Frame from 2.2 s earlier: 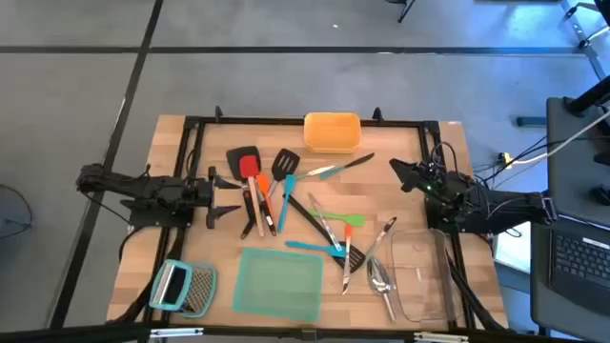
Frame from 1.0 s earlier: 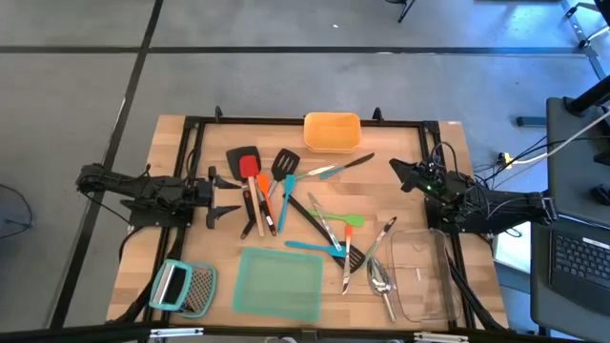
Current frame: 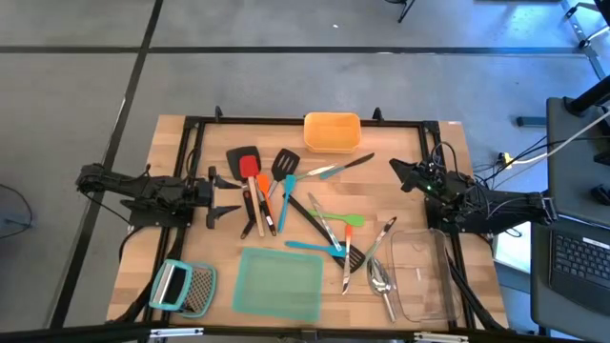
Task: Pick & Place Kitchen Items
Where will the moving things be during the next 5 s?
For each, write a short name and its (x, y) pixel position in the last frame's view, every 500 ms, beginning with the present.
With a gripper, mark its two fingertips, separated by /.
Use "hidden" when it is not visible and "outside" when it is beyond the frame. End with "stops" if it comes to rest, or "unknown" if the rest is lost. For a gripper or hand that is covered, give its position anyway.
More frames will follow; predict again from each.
robot's left gripper: (242, 189)/(242, 206) (239, 177)/(240, 196) (204, 151)/(205, 172) (193, 160)/(189, 183) (181, 153)/(181, 176) (178, 152)/(179, 175) (199, 152)/(199, 175) (229, 133)/(237, 150) (237, 126)/(249, 143) (237, 126)/(250, 142) (232, 131)/(245, 147)
robot's right gripper: (390, 161)/(392, 159) (390, 161)/(392, 159) (390, 161)/(392, 159) (390, 161)/(392, 159) (390, 161)/(392, 159) (390, 161)/(392, 159) (390, 161)/(392, 159) (397, 152)/(397, 151) (412, 140)/(410, 140) (412, 147)/(410, 144) (389, 163)/(389, 156)

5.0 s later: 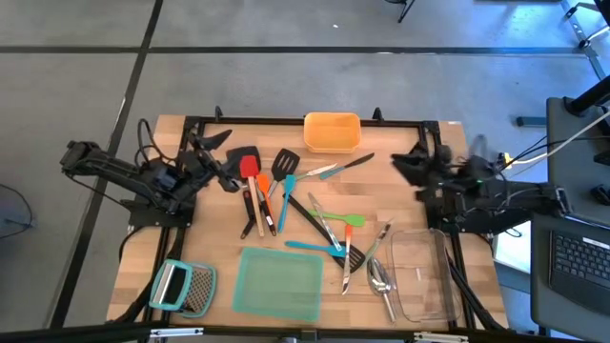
silver table knife: (325, 222) (325, 222) (325, 222) (325, 222) (325, 222) (326, 220) (327, 219) (329, 217) (329, 211) (326, 206) (326, 206)
robot's left gripper: (232, 131)/(245, 147) (229, 132)/(243, 146) (212, 139)/(228, 150) (215, 149)/(229, 161) stops
robot's right gripper: (389, 163)/(389, 156) (332, 179)/(334, 171) (317, 192)/(314, 185) (305, 181)/(303, 175) (295, 181)/(293, 175) (300, 183)/(296, 177) (294, 184)/(290, 179) (292, 185)/(288, 180) (289, 187)/(286, 182) (284, 183)/(281, 177) (283, 187)/(280, 181)

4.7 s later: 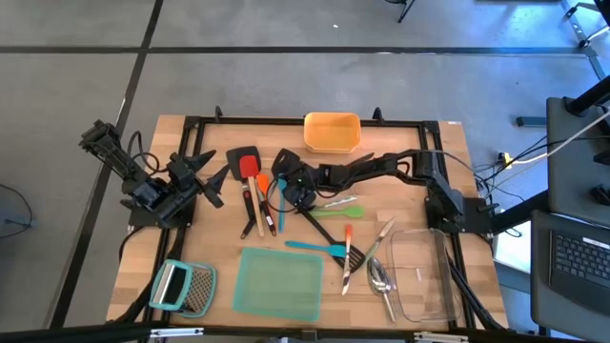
blue silicone brush: (282, 202) (280, 201) (274, 197) (274, 197) (273, 194) (275, 193) (279, 196) (281, 214) (280, 239) (279, 264) (285, 268)
robot's right gripper: (284, 184)/(281, 178) (283, 186)/(280, 181) (283, 184)/(282, 183) (289, 182)/(288, 180) (292, 180)/(291, 179) (294, 179)/(294, 177) (297, 184)/(297, 182) (304, 222)/(303, 220) (307, 261)/(307, 259) (301, 281)/(302, 279) (302, 288)/(302, 286)

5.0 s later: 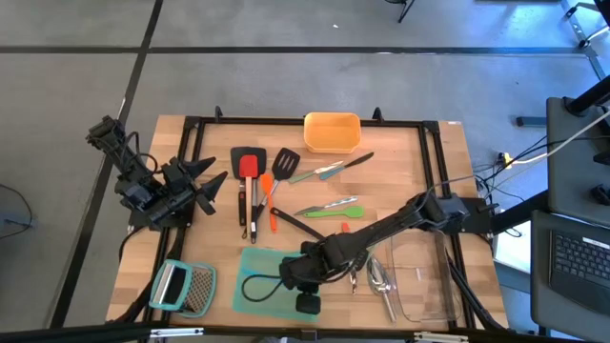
blue silicone brush: (285, 268) (291, 267) (293, 267) (295, 267) stops
translucent green tray: (278, 284) (278, 284) (282, 284) (287, 285) (291, 285) stops
robot's left gripper: (217, 158)/(228, 172) (216, 159)/(228, 172) (216, 159)/(228, 172) (216, 159)/(228, 172) (216, 159)/(228, 172) (216, 159)/(228, 172) (216, 159)/(228, 172) (216, 159)/(228, 173) (216, 159)/(228, 173) (216, 153)/(228, 166) (214, 145)/(228, 156)
robot's right gripper: (302, 288)/(302, 286) (310, 279)/(310, 277) (316, 272)/(316, 270) (324, 267)/(324, 265) (321, 272)/(321, 270) (322, 273)/(322, 269) (314, 274)/(313, 263) (328, 265)/(327, 253) (341, 290)/(339, 277) (342, 282)/(341, 269) (354, 280)/(354, 268)

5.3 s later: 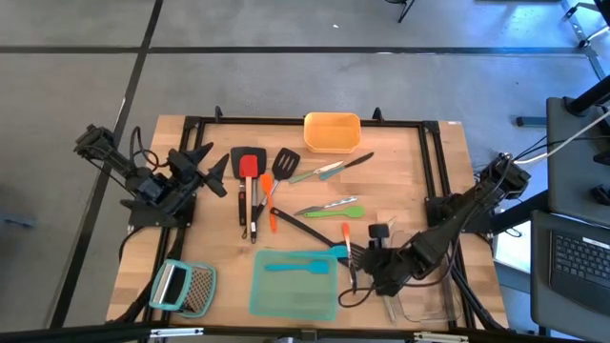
robot's right gripper: (364, 263)/(362, 251) (369, 281)/(365, 270) (363, 280)/(359, 270) (360, 275)/(355, 265) (354, 274)/(354, 263) (348, 274)/(354, 265) (353, 283)/(362, 277) (350, 286)/(359, 280) (347, 288)/(362, 279) (344, 288)/(360, 278) (343, 286)/(357, 277)

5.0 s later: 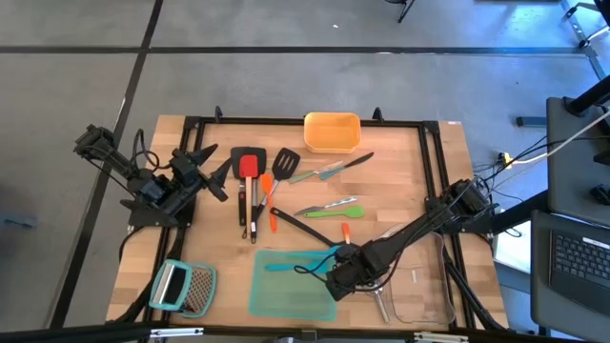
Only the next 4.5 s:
robot's left gripper: (219, 145)/(233, 157) (219, 145)/(233, 157) (219, 145)/(233, 157) (219, 145)/(233, 157) (219, 145)/(233, 157) (219, 145)/(233, 157) (219, 145)/(233, 157) (219, 145)/(233, 157) (240, 164)/(250, 183) (288, 179)/(290, 198)
robot's right gripper: (343, 286)/(357, 277) (345, 283)/(357, 275) (349, 285)/(359, 279) (352, 285)/(360, 280) (356, 284)/(361, 281) (356, 285)/(361, 282) (356, 286)/(361, 283) (359, 285)/(363, 282) (359, 276)/(363, 272) (360, 275)/(364, 271)

